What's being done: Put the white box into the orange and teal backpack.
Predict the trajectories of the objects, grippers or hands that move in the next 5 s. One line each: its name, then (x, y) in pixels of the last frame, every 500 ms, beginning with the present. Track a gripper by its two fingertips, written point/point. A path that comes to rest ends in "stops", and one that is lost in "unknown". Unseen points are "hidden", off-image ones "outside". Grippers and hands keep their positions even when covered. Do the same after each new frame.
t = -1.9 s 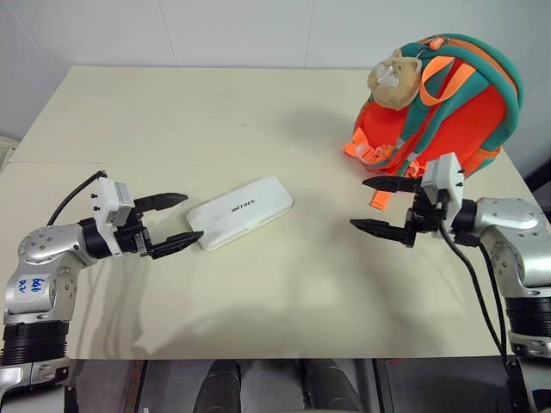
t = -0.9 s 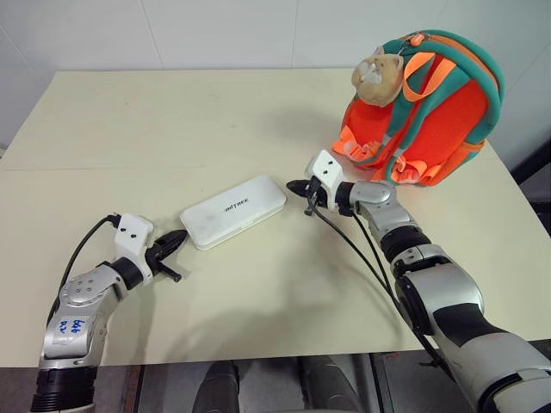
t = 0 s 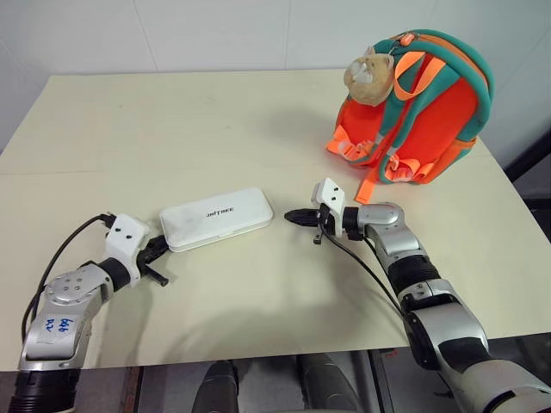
white box: (216, 219) (218, 221) (222, 222) (226, 223) (261, 233) (278, 237) (279, 236) (278, 244) (282, 247) stops
orange and teal backpack: (415, 109) (416, 109) (420, 110) (424, 111) (433, 114) (436, 114) stops
tan plush zipper charm: (370, 77) (371, 78) (376, 79) (381, 80) (388, 81) (390, 81) stops
left gripper: (170, 237)/(172, 240) (165, 237)/(167, 240) (168, 234)/(169, 237) (170, 231)/(172, 235) (208, 244)/(210, 247) (220, 248)/(221, 251) (222, 241)/(223, 244) (222, 243)/(224, 247) (226, 250)/(227, 254) (202, 240)/(209, 247) (195, 226)/(207, 235)
right gripper: (285, 214)/(284, 217) (282, 219)/(281, 221) (281, 224)/(280, 227) (280, 230)/(279, 232) (304, 254)/(303, 257) (331, 250)/(330, 252) (336, 233)/(336, 235) (333, 244)/(332, 247) (338, 248)/(337, 250) (358, 238)/(354, 246) (363, 219)/(353, 235)

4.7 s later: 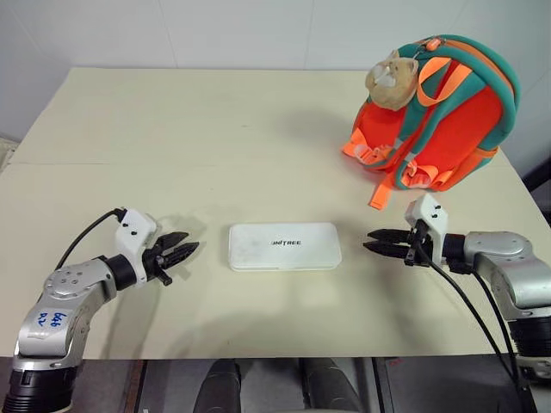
white box: (284, 246) (286, 247) (286, 247) (286, 247) (286, 247) (290, 247) (282, 246) (274, 248) (271, 249) (273, 244) (257, 211)
orange and teal backpack: (437, 114) (440, 114) (440, 114) (442, 115) (443, 116) (448, 118) (448, 118) (445, 117) stops
tan plush zipper charm: (392, 82) (395, 81) (395, 81) (397, 82) stops
left gripper: (189, 234)/(200, 244) (198, 221)/(213, 229) (195, 237)/(207, 242) (209, 244)/(221, 247) (224, 250)/(236, 253) (238, 251)/(249, 256) (241, 250)/(252, 253) (243, 252)/(253, 256) (243, 255)/(251, 259) (241, 251)/(250, 255) (228, 228)/(236, 230)
right gripper: (367, 234)/(362, 244) (361, 209)/(347, 228) (351, 234)/(337, 249) (347, 239)/(333, 254) (343, 244)/(328, 260) (344, 242)/(327, 258) (337, 241)/(322, 260) (330, 243)/(318, 266) (329, 241)/(319, 267) (343, 250)/(332, 277) (416, 195)/(386, 215)

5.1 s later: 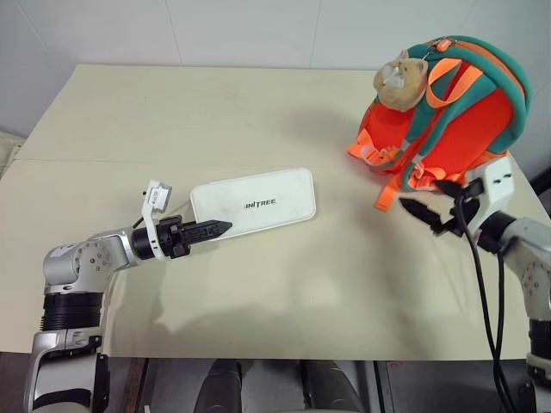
white box: (253, 203) (248, 207) (242, 211) (232, 205) (206, 198) (195, 188) (218, 163) (241, 139) (254, 126) (246, 136) (266, 174)
orange and teal backpack: (443, 116) (438, 114) (431, 110) (415, 123) (391, 167) (380, 200) stops
tan plush zipper charm: (399, 83) (393, 80) (382, 76) (363, 92) (342, 150) (332, 190) (327, 194) (322, 198) (318, 194) (314, 191) (315, 200)
left gripper: (225, 223)/(232, 225) (220, 227)/(228, 228) (214, 230)/(223, 232) (205, 226)/(214, 227) (181, 221)/(189, 222) (170, 214)/(178, 215) (184, 198)/(193, 199) (199, 182)/(209, 183) (212, 170)/(222, 171) (207, 169)/(217, 172) (220, 191)/(228, 199)
right gripper: (433, 182)/(399, 199) (426, 149)/(396, 158) (398, 128)/(375, 131) (379, 143)/(366, 145) (374, 204)/(366, 209) (370, 247)/(368, 254) (363, 249)/(361, 255) (356, 251)/(354, 256) (351, 254)/(349, 259) (347, 253)/(346, 258) (344, 255)/(343, 260)

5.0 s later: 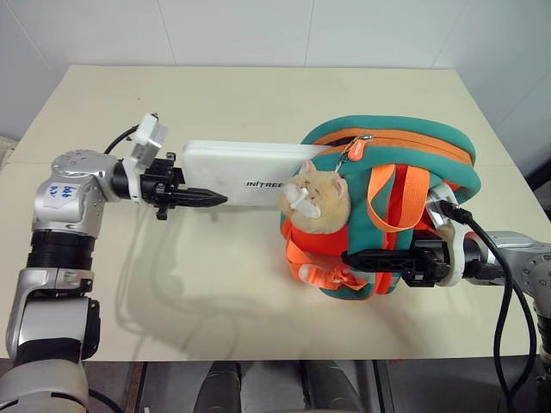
white box: (266, 174) (323, 179) (358, 186) hidden hidden hidden hidden hidden hidden hidden hidden
orange and teal backpack: (377, 203) (378, 203) (377, 204) (373, 206) (372, 207) (372, 208) (372, 209) (371, 209) stops
tan plush zipper charm: (315, 200) (310, 201) (304, 200) (298, 207) (294, 206) (294, 206) (294, 206) (293, 206) (293, 209) (286, 203) (262, 181)
left gripper: (220, 191)/(228, 199) (277, 188)/(283, 197) (319, 183)/(322, 195) (300, 152)/(297, 193) (280, 156)/(278, 181) (293, 169)/(291, 179) (286, 163)/(287, 175) (269, 150)/(267, 181) (279, 169)/(276, 215) (275, 180)/(276, 219) (248, 167)/(250, 187)
right gripper: (344, 255)/(343, 260) (338, 255)/(336, 261) (331, 258)/(330, 263) (326, 261)/(325, 266) (325, 260)/(323, 265) (324, 260)/(322, 265) (323, 261)/(322, 266) (323, 261)/(321, 266) (321, 260)/(320, 265) (319, 258)/(317, 263) (317, 257)/(315, 262)

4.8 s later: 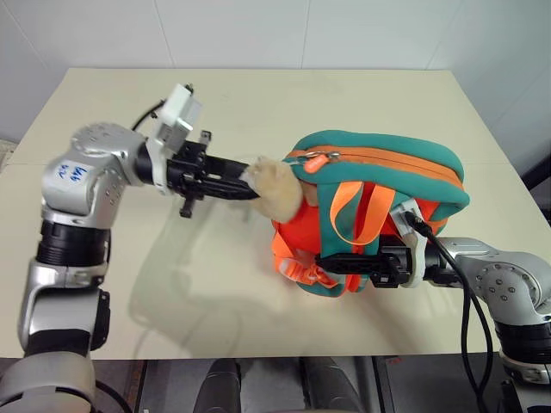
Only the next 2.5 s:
orange and teal backpack: (368, 208) (365, 206) (361, 206) (353, 198) (356, 194) (358, 190)
tan plush zipper charm: (273, 189) (244, 169) (248, 216) (248, 235) (249, 221) (249, 209)
left gripper: (257, 173)/(260, 195) (233, 157)/(234, 176) (238, 206)/(237, 222) (229, 227)/(229, 249) (211, 215)/(213, 249) (196, 206)/(201, 249)
right gripper: (318, 257)/(316, 262) (316, 257)/(314, 262) (314, 251)/(312, 256) (338, 232)/(333, 243) (391, 219)/(380, 245) (433, 208)/(418, 246)

